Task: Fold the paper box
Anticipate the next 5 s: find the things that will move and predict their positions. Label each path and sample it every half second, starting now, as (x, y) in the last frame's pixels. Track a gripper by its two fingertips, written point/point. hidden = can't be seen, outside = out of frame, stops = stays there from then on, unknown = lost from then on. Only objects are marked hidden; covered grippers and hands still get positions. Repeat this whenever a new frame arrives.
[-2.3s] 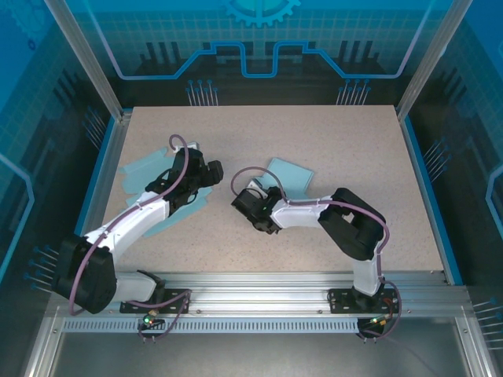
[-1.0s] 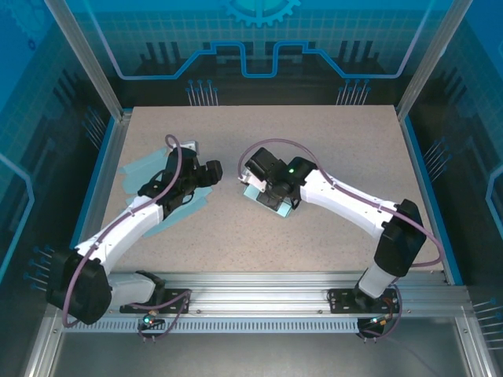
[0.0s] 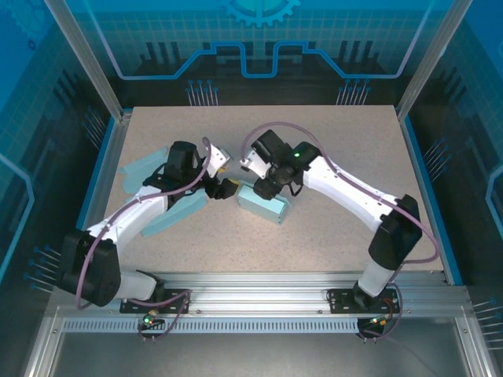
robot's left gripper: (226, 169)/(238, 184) (233, 174)/(238, 185) (234, 176)/(239, 186) (236, 179)/(239, 185) (242, 183)/(243, 185) (241, 184)/(242, 185) (241, 185)/(242, 185) (240, 183)/(241, 184) (240, 184)/(241, 184) (240, 184)/(242, 185) (233, 187)/(246, 192)
robot's right gripper: (262, 190)/(269, 179) (288, 196)/(301, 189) (289, 207)/(302, 204) (289, 208)/(299, 206) (290, 206)/(292, 205) (286, 202)/(288, 202) (284, 200)/(286, 200) (283, 200)/(284, 200) (284, 199)/(285, 199) (285, 197)/(286, 197) (281, 197)/(282, 197)

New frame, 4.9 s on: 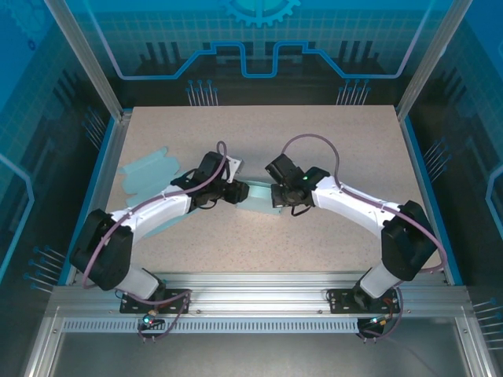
robot's left gripper: (235, 187)/(246, 190) (222, 180)/(243, 182) (223, 189)/(240, 186) (228, 189)/(239, 185) (230, 190)/(240, 186) (231, 190)/(241, 186) (230, 191)/(240, 188) (226, 193)/(238, 188) (224, 189)/(236, 184) (229, 194)/(236, 191) (230, 189)/(232, 187)
robot's right gripper: (283, 197)/(283, 197) (281, 196)/(281, 196) (281, 196)/(281, 196) (278, 196)/(285, 195) (276, 197)/(288, 195) (275, 184)/(291, 185) (274, 192)/(286, 194) (273, 189)/(281, 191) stops

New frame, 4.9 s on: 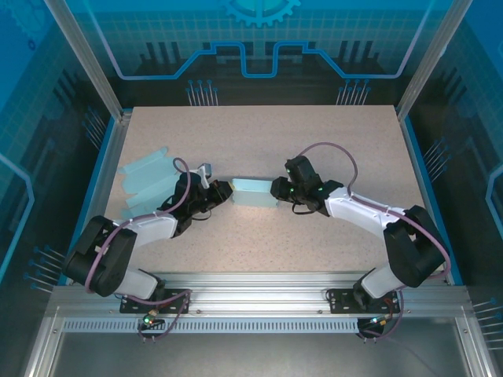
light blue paper box: (255, 192) (256, 194) (256, 195) (256, 195) (257, 194) (260, 192) (275, 181) (298, 165) (311, 155) stops
robot's left gripper: (231, 188)/(232, 188) (226, 180)/(238, 178) (234, 170)/(246, 187) (246, 174)/(253, 198) (245, 179)/(250, 200) (244, 187)/(247, 200) (252, 180)/(255, 192) (287, 157)/(289, 169) (298, 149)/(299, 161) (297, 146)/(297, 170) (286, 155)/(292, 183)
robot's right gripper: (275, 189)/(281, 191) (275, 189)/(281, 191) (275, 190)/(281, 191) (274, 191)/(281, 192) (273, 191)/(280, 192) (274, 193)/(284, 194) (287, 181)/(310, 183) (327, 179)/(358, 183) (339, 185)/(370, 190) (338, 186)/(369, 191) (335, 186)/(366, 190)

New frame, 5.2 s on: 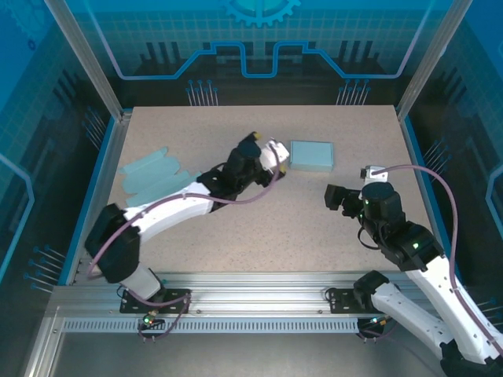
flat light blue box blank: (162, 192) (162, 192) (162, 192) (163, 192) (179, 185) (229, 183) (252, 186) (252, 187) (257, 189) (256, 191) (253, 192)
robot's left gripper: (260, 140)/(279, 164) (152, 176)/(182, 169) (119, 207)/(138, 186) (135, 218)/(148, 197) (164, 205)/(176, 188) (220, 199)/(233, 186) (232, 203)/(247, 191) (230, 203)/(243, 197) (237, 213)/(248, 208) (238, 215)/(249, 210) (231, 216)/(242, 210)
robot's right gripper: (333, 186)/(365, 190) (330, 186)/(361, 191) (334, 186)/(364, 193) (329, 184)/(358, 191) (326, 183)/(356, 190) (309, 185)/(335, 192) (290, 202)/(310, 210) (285, 214)/(301, 222) (289, 217)/(300, 222) stops

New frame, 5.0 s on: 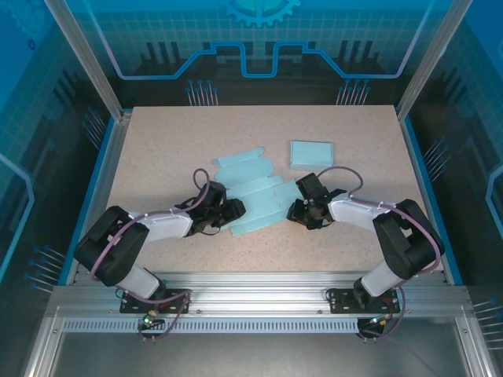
flat light blue box blank: (253, 192) (252, 192) (252, 192) (252, 192) (252, 192) (249, 192) (252, 192) (252, 192) (252, 192) (254, 182) (249, 176)
robot's left gripper: (231, 216)/(242, 210) (230, 216)/(242, 210) (230, 216)/(242, 210) (230, 216)/(242, 210) (231, 216)/(242, 209) (230, 213)/(243, 206) (211, 161)/(233, 157) (218, 114)/(237, 129) (216, 146)/(234, 154) (213, 145)/(233, 153) (215, 128)/(234, 147)
robot's right gripper: (291, 217)/(301, 221) (279, 193)/(292, 197) (282, 197)/(296, 203) (283, 204)/(297, 210) (274, 201)/(283, 204) (277, 198)/(278, 198) (279, 166)/(280, 165) (281, 160)/(282, 160) (288, 207)/(301, 208) (284, 209)/(284, 210) (277, 165)/(278, 165)

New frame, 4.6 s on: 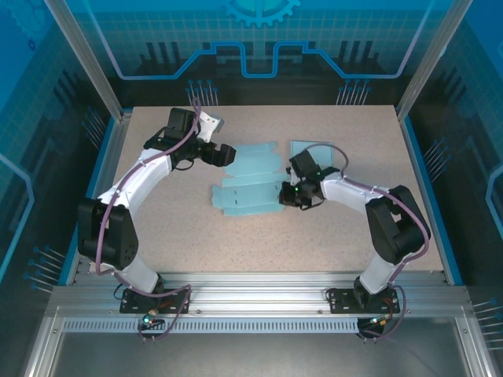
flat light blue box blank: (255, 180) (247, 175) (240, 170) (239, 166) (246, 169) (255, 161) (251, 152) (259, 163) (258, 173) (247, 180) (244, 178)
robot's left gripper: (213, 145)/(233, 154) (217, 120)/(234, 143) (235, 114)/(242, 142) (248, 146)/(249, 157) (249, 152)/(249, 153) (228, 135)/(229, 136) (220, 139)/(221, 139) (217, 142)/(217, 143) (210, 143)/(219, 153) (205, 121)/(226, 151) (216, 129)/(231, 158)
robot's right gripper: (282, 201)/(282, 201) (278, 165)/(278, 164) (276, 154)/(277, 154) (276, 153)/(277, 152) (276, 158)/(287, 144) (299, 163)/(326, 146) (306, 165)/(329, 152) (303, 159)/(318, 148) (305, 158)/(305, 158) (291, 165)/(291, 164) (286, 166)/(287, 166)

